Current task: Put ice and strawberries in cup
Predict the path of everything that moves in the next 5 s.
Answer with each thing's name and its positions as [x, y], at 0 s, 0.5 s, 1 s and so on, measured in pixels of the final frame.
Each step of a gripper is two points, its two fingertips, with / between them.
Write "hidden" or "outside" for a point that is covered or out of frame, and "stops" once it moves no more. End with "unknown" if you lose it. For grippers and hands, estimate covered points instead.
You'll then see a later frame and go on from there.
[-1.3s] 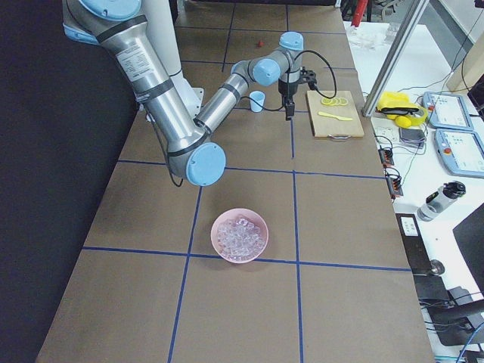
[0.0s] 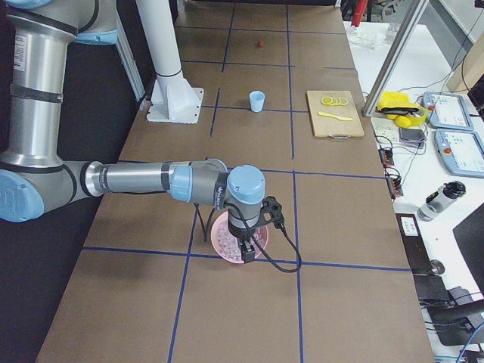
right gripper: outside outside outside [264, 31]/[264, 28] [262, 41]/[262, 38] [261, 44]/[261, 41] [261, 45]/[261, 42] [261, 46]/[261, 43] [262, 45]/[262, 42] [267, 43]/[267, 40] [268, 51]/[268, 47]

